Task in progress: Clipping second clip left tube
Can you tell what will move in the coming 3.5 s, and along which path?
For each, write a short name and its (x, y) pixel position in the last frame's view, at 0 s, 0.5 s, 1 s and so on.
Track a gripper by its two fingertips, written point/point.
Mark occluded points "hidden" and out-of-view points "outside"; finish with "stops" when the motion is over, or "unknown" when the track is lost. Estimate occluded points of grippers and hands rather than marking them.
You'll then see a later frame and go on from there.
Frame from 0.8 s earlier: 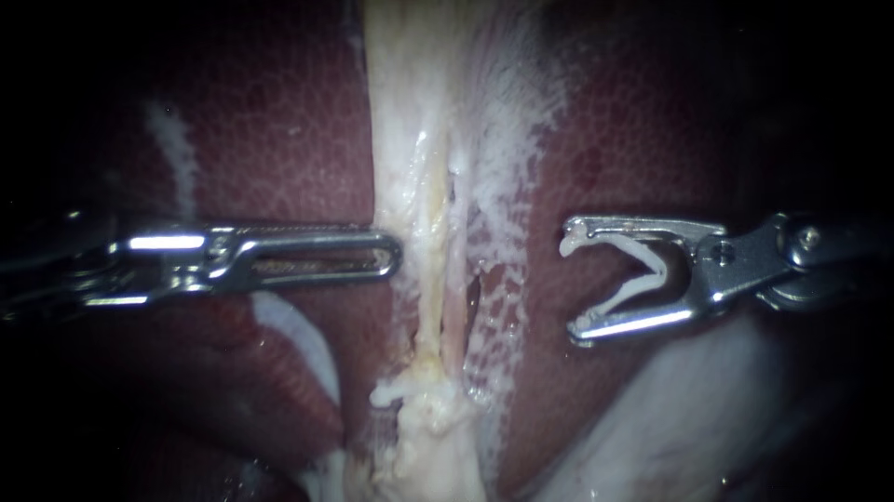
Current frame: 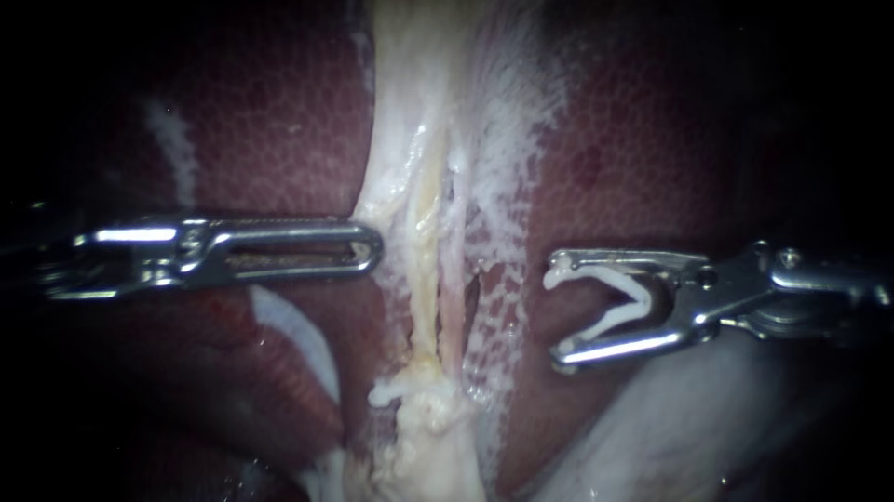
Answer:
white surgical clip: (603, 304) (525, 333) (483, 350) (445, 371) (418, 381) (384, 391) (380, 386) (383, 376)
pale gallbladder neck with yellowish duct: (415, 195) (407, 197) (400, 199) (396, 199) stops
left gripper: (381, 244)/(379, 252) (370, 251)/(367, 259) (360, 259)/(358, 268) (356, 256)/(353, 264) (350, 245)/(348, 254) stops
right gripper: (549, 261)/(555, 361) (481, 296)/(471, 381) (444, 317)/(436, 397) (421, 337)/(397, 418) (389, 348)/(370, 425) (346, 363)/(340, 430) (338, 369)/(338, 412) (339, 371)/(342, 389)

